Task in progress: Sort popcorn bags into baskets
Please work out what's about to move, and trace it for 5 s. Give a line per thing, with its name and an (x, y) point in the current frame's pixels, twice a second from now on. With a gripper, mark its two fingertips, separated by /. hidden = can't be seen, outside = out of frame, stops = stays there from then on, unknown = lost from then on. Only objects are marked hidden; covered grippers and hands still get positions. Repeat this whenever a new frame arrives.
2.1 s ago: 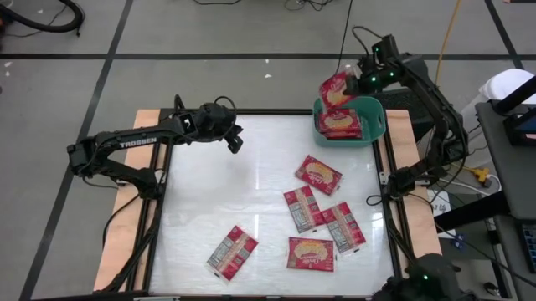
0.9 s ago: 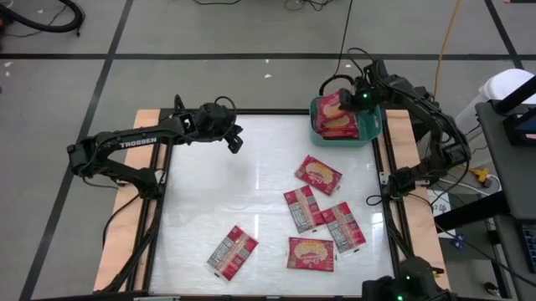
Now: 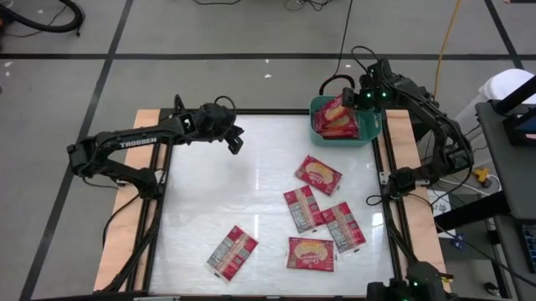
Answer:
red popcorn bag: (232, 253) (232, 253) (232, 253) (232, 253) (232, 253) (232, 253) (240, 247) (259, 232) (262, 206) (262, 201) (262, 201)
robot's left gripper: (242, 130)/(243, 132) (236, 138)/(238, 140) (221, 166)/(222, 167) (215, 202)/(220, 207) (207, 227)/(216, 240) (213, 245)/(220, 260) (228, 242)/(230, 249) (247, 224)/(247, 224) (254, 196)/(254, 196) (252, 194)/(253, 194) (240, 189)/(244, 201)
robot's right gripper: (342, 104)/(347, 106) (352, 98)/(358, 99) (352, 97)/(358, 97) (343, 108)/(348, 107) (336, 124)/(340, 121) (335, 132)/(337, 129) (335, 133)/(337, 129) (335, 134)/(338, 130) (329, 135)/(332, 133) (301, 155)/(302, 152) (300, 170)/(301, 166)

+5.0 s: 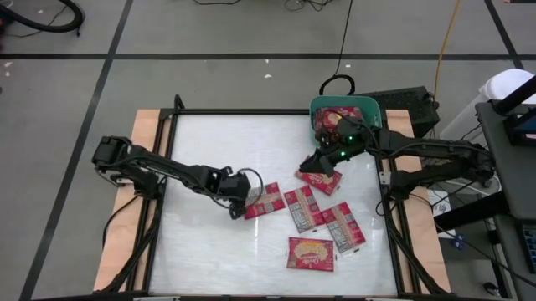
red popcorn bag: (262, 201) (266, 203) (268, 204) (268, 204) (267, 204) (271, 198) (277, 190) (278, 174) (278, 154) (278, 135) (276, 136)
robot's left gripper: (240, 189)/(244, 201) (244, 195)/(246, 206) (247, 200)/(247, 201) (248, 193)/(248, 193) (249, 193)/(249, 193) (253, 187)/(253, 187) (256, 177)/(257, 181) (238, 151)/(242, 159) (247, 135)/(253, 154) (262, 126)/(269, 143) (265, 130)/(269, 139)
robot's right gripper: (300, 170)/(301, 166) (300, 171)/(301, 168) (300, 169)/(301, 166) (301, 171)/(304, 166) (286, 189)/(288, 181) (283, 196)/(284, 191) (285, 189)/(285, 188) (292, 170)/(292, 170) (293, 139)/(293, 139) (289, 134)/(289, 134) (287, 136)/(287, 137)

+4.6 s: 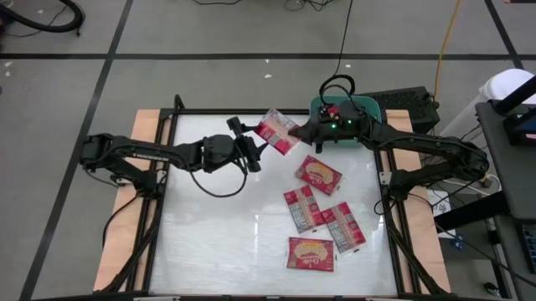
red popcorn bag: (278, 131) (275, 138) (270, 140) (258, 142) (250, 153) (243, 165) (244, 167) (249, 161) (275, 138) (315, 107) (335, 96)
robot's left gripper: (262, 127)/(269, 142) (266, 134)/(269, 139) (260, 145)/(261, 146) (249, 143)/(250, 144) (238, 163)/(239, 164) (230, 169)/(231, 169) (234, 171)/(234, 172) (239, 163)/(239, 164) (236, 136)/(243, 146) (231, 120)/(236, 126) (230, 119)/(235, 124)
robot's right gripper: (289, 132)/(289, 133) (285, 138)/(286, 139) (291, 123)/(293, 130) (307, 111)/(307, 114) (280, 128)/(283, 122) (254, 159)/(255, 145) (252, 167)/(252, 155) (256, 163)/(256, 162) (285, 145)/(285, 144) (320, 108)/(320, 107) (346, 94)/(347, 94)

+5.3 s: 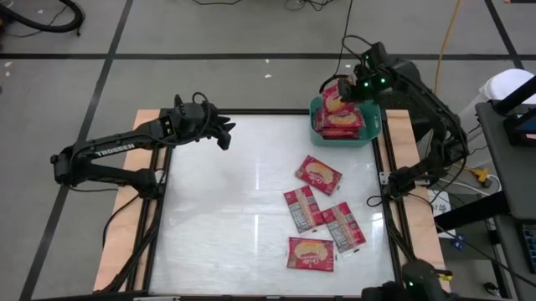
red popcorn bag: (338, 96) (338, 110) (339, 113) stops
robot's left gripper: (230, 119)/(235, 124) (231, 121)/(236, 125) (231, 121)/(236, 126) (231, 121)/(236, 126) (231, 124)/(236, 128) (231, 134)/(235, 138) (232, 151)/(235, 156) (232, 158)/(236, 163) stops
robot's right gripper: (341, 100)/(342, 100) (339, 109)/(340, 109) (347, 109)/(354, 110) (350, 106)/(360, 107) (347, 94)/(356, 95) (321, 141)/(329, 140) (319, 179)/(327, 178) (336, 181)/(346, 180) (332, 176)/(344, 175) (326, 177)/(336, 177) (330, 180)/(334, 180)

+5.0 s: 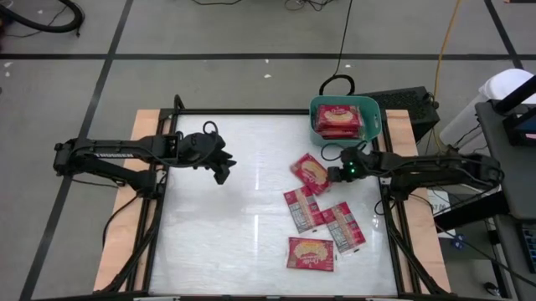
red popcorn bag: (312, 174) (306, 173) (300, 172) (301, 178) (301, 178) (296, 175) (293, 171) (295, 158) (297, 145) (302, 127) (312, 103)
robot's left gripper: (232, 157)/(236, 162) (239, 147)/(244, 152) (265, 165)/(272, 167) (271, 166)/(276, 171) (283, 176)/(284, 177) (284, 183)/(285, 185) (284, 183)/(285, 184) (266, 161)/(267, 162) (264, 154)/(266, 155) (271, 136)/(275, 138) (279, 126)/(280, 125)
robot's right gripper: (330, 180)/(334, 180) (317, 173)/(317, 173) (313, 182)/(313, 182) (315, 193)/(315, 193) (317, 182)/(319, 184) (305, 179)/(310, 183) (301, 176)/(302, 176) (298, 168)/(298, 168) (300, 160)/(300, 160) (317, 133)/(317, 133) (324, 113)/(324, 113)

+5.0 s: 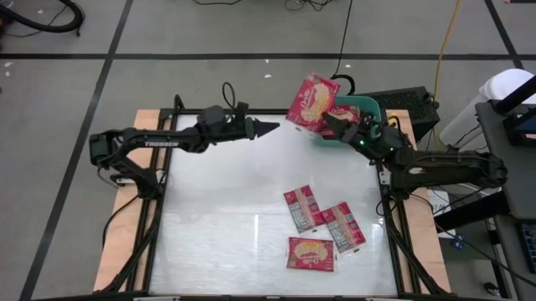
red popcorn bag: (312, 103) (302, 109) (295, 109) (282, 110) (268, 136) (268, 149) (268, 162) (268, 161) (269, 160) (293, 150) (309, 123)
robot's left gripper: (279, 126)/(280, 125) (283, 123)/(284, 123) (282, 122)/(282, 122) (264, 120)/(264, 120) (246, 144)/(246, 144) (245, 166)/(245, 166) (246, 165)/(246, 166) (248, 165)/(248, 166) (249, 162)/(249, 163) (249, 141)/(252, 146) (245, 127)/(249, 132)
robot's right gripper: (324, 113)/(324, 113) (312, 116)/(312, 116) (309, 118)/(309, 118) (319, 126)/(319, 127) (317, 130)/(319, 129) (298, 146)/(300, 142) (294, 156)/(295, 152) (286, 158)/(287, 154) (287, 156)/(287, 156) (295, 144)/(295, 144) (312, 120)/(312, 120)

